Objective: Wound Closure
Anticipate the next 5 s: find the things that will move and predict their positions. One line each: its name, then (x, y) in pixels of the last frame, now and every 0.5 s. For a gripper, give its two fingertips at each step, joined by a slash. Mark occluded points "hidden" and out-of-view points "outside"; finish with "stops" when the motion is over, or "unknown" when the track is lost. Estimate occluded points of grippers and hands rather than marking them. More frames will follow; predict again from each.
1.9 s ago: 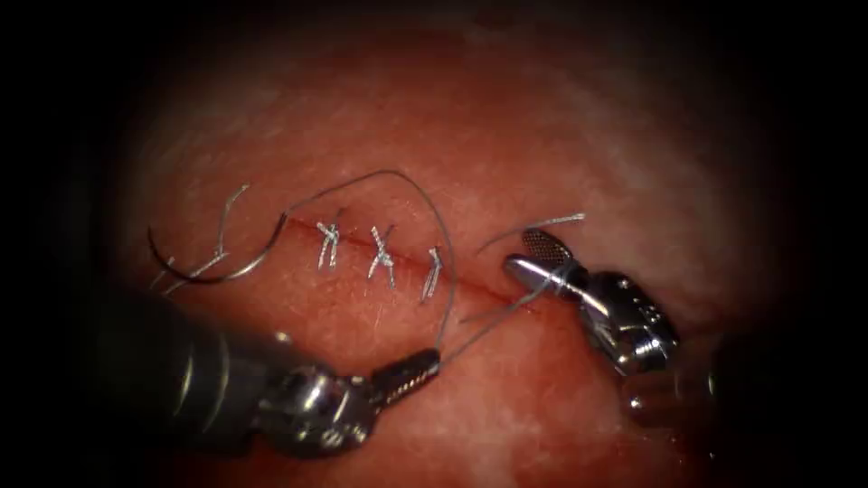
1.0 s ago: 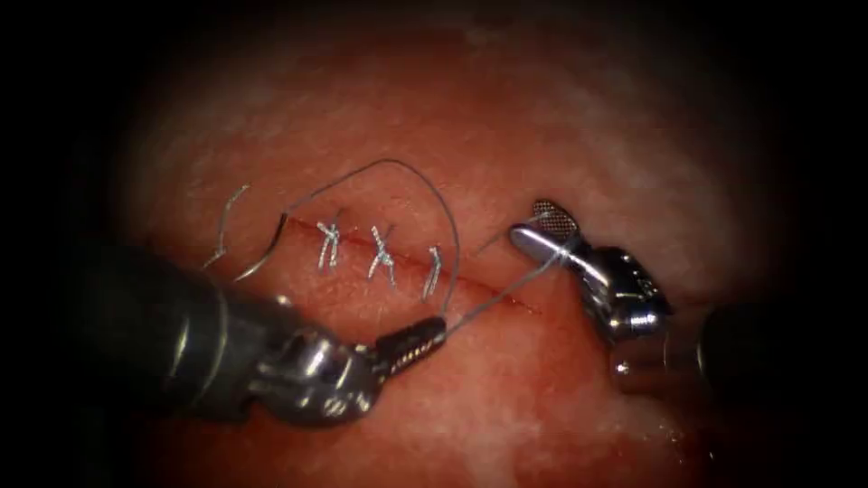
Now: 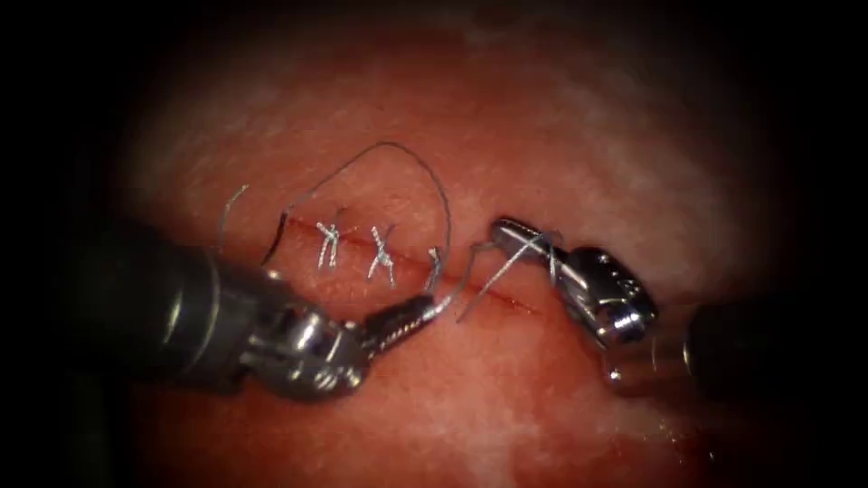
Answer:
curved suture needle: (224, 268) (277, 243) (310, 211) (330, 173) (369, 57) (370, 58) (370, 58) (396, 60) (392, 95) (370, 139) (365, 137)
grey suture thread: (437, 230) (454, 163) (464, 145) (468, 160) (468, 187) (468, 195) (486, 206) (499, 192) (502, 200) (498, 220) (494, 234)
left gripper: (430, 298)/(435, 310) outside outside outside outside outside outside (426, 77)/(427, 88) (425, 145)/(427, 156) (421, 241)/(425, 251) (410, 271)/(414, 281)
right gripper: (492, 229)/(498, 220) (474, 265)/(481, 256) (460, 309)/(468, 300) (448, 358)/(457, 349) (438, 392)/(446, 384) (434, 407)/(442, 399) (435, 416)/(443, 408) (428, 442)/(469, 403) (426, 422)/(464, 372) (435, 360)/(451, 317) (476, 255)/(482, 239)

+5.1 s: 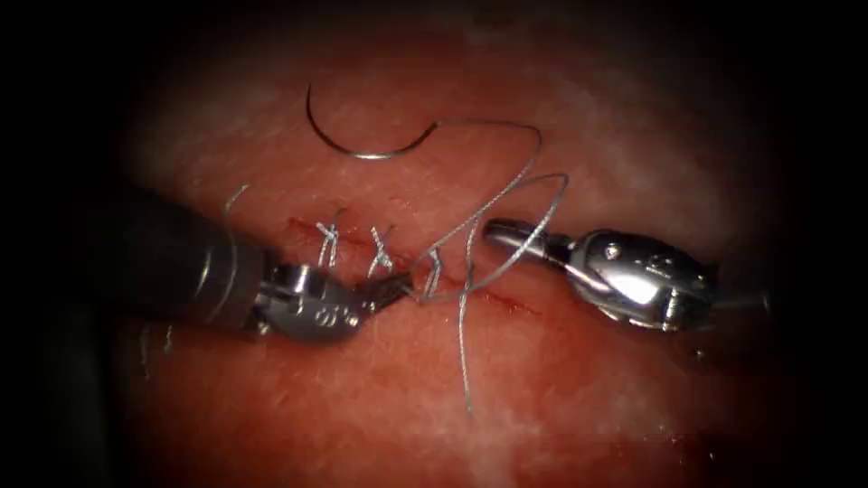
curved suture needle: (364, 137) (351, 149) (359, 163) (355, 154) (351, 148) (346, 147) (335, 151) (325, 156) (312, 164) (233, 250) (193, 293)
grey suture thread: (494, 237) (481, 224) (458, 210) (446, 197) (437, 197) (428, 204) (419, 213) (407, 222) (390, 235) (343, 270) (338, 327)
left gripper: (408, 277)/(412, 287) (420, 228)/(423, 239) (423, 198)/(426, 206) (415, 160)/(418, 171) (399, 144)/(402, 155) (378, 139)/(381, 150) (360, 137)/(363, 148) (343, 149)/(346, 160) (321, 173)/(323, 184) (249, 282)/(251, 296) (198, 377)/(201, 391)
right gripper: (484, 235)/(488, 224) (443, 217)/(446, 205) (403, 209)/(406, 197) (399, 239)/(395, 222) (418, 299)/(397, 263) (462, 363)/(413, 314) (487, 390)/(432, 353) (478, 393)/(436, 368) (451, 388)/(440, 379) (447, 354)/(443, 346) (463, 340)/(459, 331)

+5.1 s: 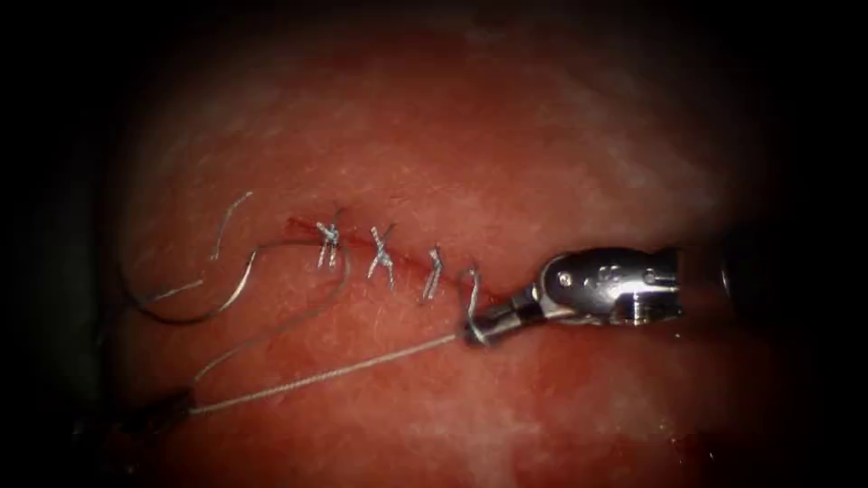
curved suture needle: (187, 298) (167, 296) (140, 271) (120, 259) (118, 269) (124, 293) (129, 309) (133, 297) (142, 271) (144, 225) (136, 217)
grey suture thread: (339, 339) (320, 364) (301, 381) (302, 386) (322, 383) (350, 377) (381, 359) (422, 291) (468, 237) (495, 237) (462, 253)
short thread offcut: (157, 298) (143, 288) (113, 233) (104, 235) hidden hidden hidden hidden hidden (130, 225) hidden
left gripper: (190, 394)/(193, 408) (136, 461)/(142, 473) outside (190, 470)/(195, 481) (213, 463)/(217, 475) (251, 450)/(254, 465) (294, 416)/(295, 433) (353, 299)/(354, 314) (413, 197)/(414, 211) (450, 188)/(452, 201) (447, 238)/(451, 249)
right gripper: (467, 339)/(462, 329) (496, 265)/(492, 256) (502, 251)/(498, 239) (506, 250)/(502, 238) (521, 257)/(523, 233) (543, 269)/(552, 225) (548, 280)/(562, 225) (481, 281)/(488, 251) (433, 287)/(434, 276) (447, 307)/(449, 296) (451, 304)/(457, 282)

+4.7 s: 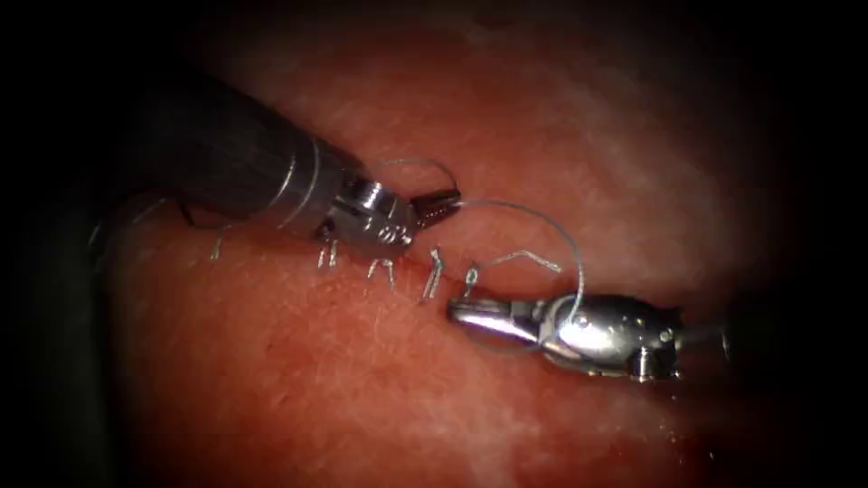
grey suture thread: (495, 237) (441, 264) (430, 277) (420, 290) (414, 298) (414, 297) (413, 296) (407, 297) (402, 298) (400, 270) (410, 204)
left gripper: (458, 194)/(461, 206) (439, 267)/(443, 278) (434, 302)/(438, 313) (428, 338)/(432, 349) (425, 362)/(429, 373) (420, 366)/(424, 377) (414, 370)/(418, 381) (404, 375)/(409, 386) (395, 380)/(399, 391) (390, 309)/(394, 321) (395, 147)/(399, 157)
right gripper: (449, 313)/(452, 302) (452, 298)/(460, 268) (470, 285)/(481, 265) (489, 272)/(502, 261) (500, 262)/(513, 258) (510, 249)/(518, 246) (514, 237)/(520, 234) (501, 232)/(507, 228) (488, 226)/(495, 221) (475, 234)/(483, 226) (465, 254)/(473, 244)

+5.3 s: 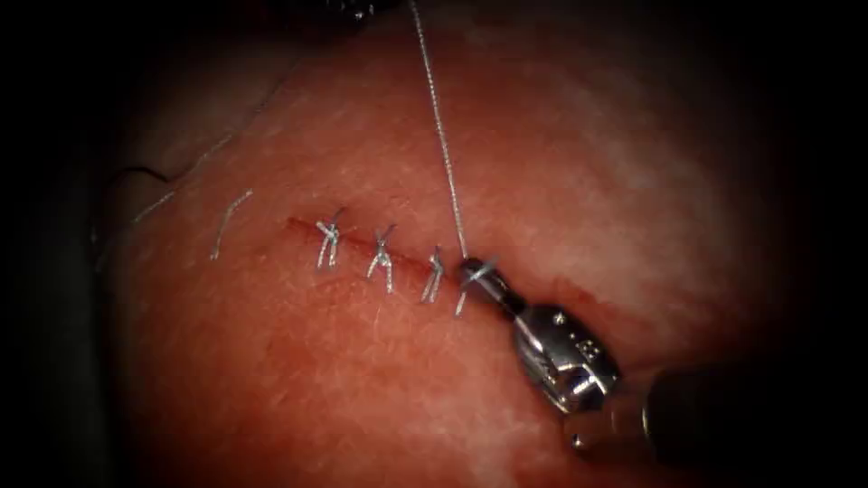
curved suture needle: (119, 190) (127, 157) (147, 112) (158, 92) (163, 89) (165, 102) (137, 136) hidden hidden hidden hidden
grey suture thread: (427, 142) (450, 152) (458, 164) (450, 177) (452, 187) (490, 199) (502, 199) (494, 201) (486, 208) (477, 215) (475, 214)
left gripper: (404, 0)/(410, 4) outside outside outside outside (374, 28)/(377, 42) (372, 27)/(374, 42) (374, 35)/(377, 53) (379, 50)/(383, 68) (385, 64)/(389, 84) (390, 69)/(394, 89)
right gripper: (461, 270)/(469, 260) (456, 311)/(464, 301) (448, 335)/(456, 325) (432, 352)/(441, 340) (430, 370)/(438, 359) (463, 377)/(501, 333) (483, 318)/(528, 264) (466, 277)/(509, 227) (440, 261)/(483, 212) (413, 245)/(458, 196) (418, 239)/(461, 189)

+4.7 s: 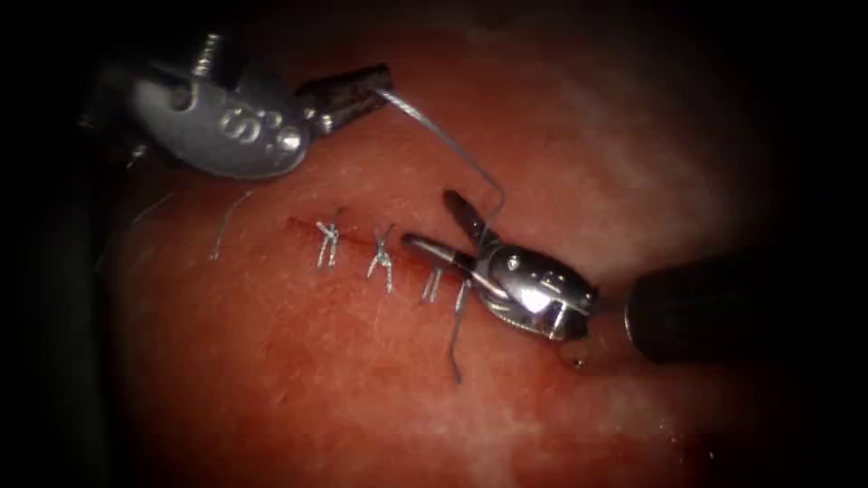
curved suture needle: hidden hidden hidden hidden (163, 160) (172, 161) (183, 162) (194, 162) (282, 153) (389, 141) (411, 138)
grey suture thread: (475, 217) (475, 213) (476, 210) (478, 210) (481, 210) (514, 194) (555, 174) (595, 153) (606, 159) (610, 171) (618, 170)
left gripper: (387, 69)/(391, 89) (392, 69)/(396, 89) (403, 67)/(407, 88) (425, 63)/(429, 85) (446, 59)/(450, 82) (469, 54)/(473, 76) (492, 49)/(496, 70) (515, 44)/(519, 64) (597, 68)/(598, 85) (694, 100)/(692, 114) (543, 169)/(552, 238)
right gripper: (404, 240)/(449, 191) (424, 239)/(468, 189) (430, 239)/(471, 187) (413, 241)/(453, 189) (395, 242)/(435, 190) (429, 240)/(467, 187) (474, 236)/(513, 184) (520, 233)/(558, 181) (598, 247)/(635, 199) (685, 266)/(721, 223) (604, 319)/(640, 268)

